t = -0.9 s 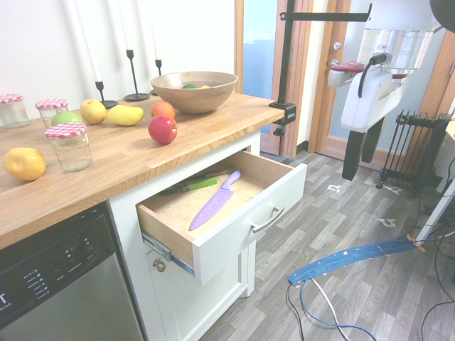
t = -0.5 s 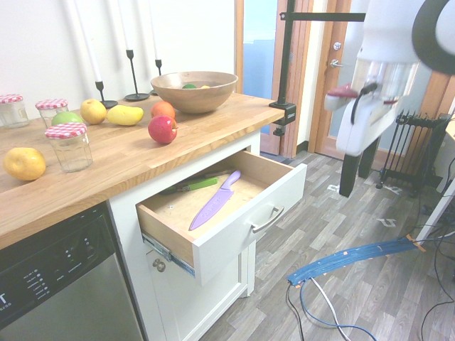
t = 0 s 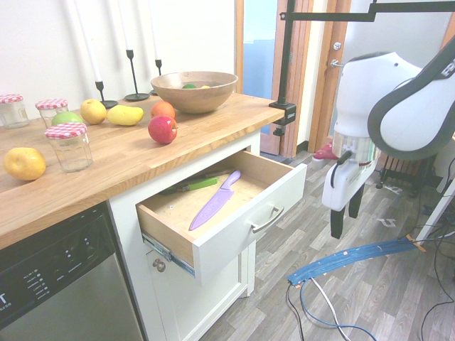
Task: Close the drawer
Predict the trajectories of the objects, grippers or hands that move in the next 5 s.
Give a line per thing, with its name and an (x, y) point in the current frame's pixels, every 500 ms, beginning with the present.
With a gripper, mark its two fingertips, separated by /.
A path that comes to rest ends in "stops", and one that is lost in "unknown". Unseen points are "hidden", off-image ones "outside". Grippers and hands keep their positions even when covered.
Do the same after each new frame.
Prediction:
white wooden drawer: (223, 210) (223, 210) (223, 210) (223, 210) (223, 210) (223, 209) (215, 206) (207, 202) (201, 199) (197, 197) (196, 195)
robot gripper: (336, 237)/(353, 217) (322, 262)/(339, 241) (314, 264)/(330, 245) (311, 262)/(322, 251) (304, 253)/(310, 249) (279, 242)/(283, 239) (262, 234)/(266, 231) (248, 221)/(251, 219) (238, 209)/(242, 206) (227, 205)/(231, 203) (222, 203)/(226, 201)

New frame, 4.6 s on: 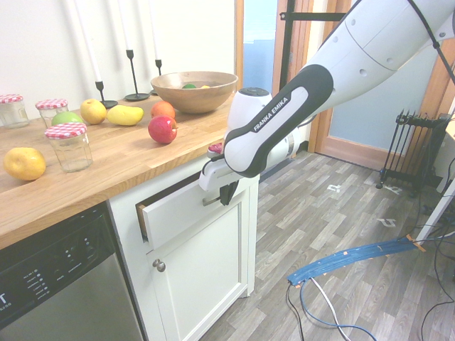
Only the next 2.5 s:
robot gripper: (224, 205)/(227, 202) (222, 203)/(225, 201) (222, 204)/(226, 202) (227, 210)/(231, 207) (275, 213)/(279, 210) (305, 206)/(311, 202)

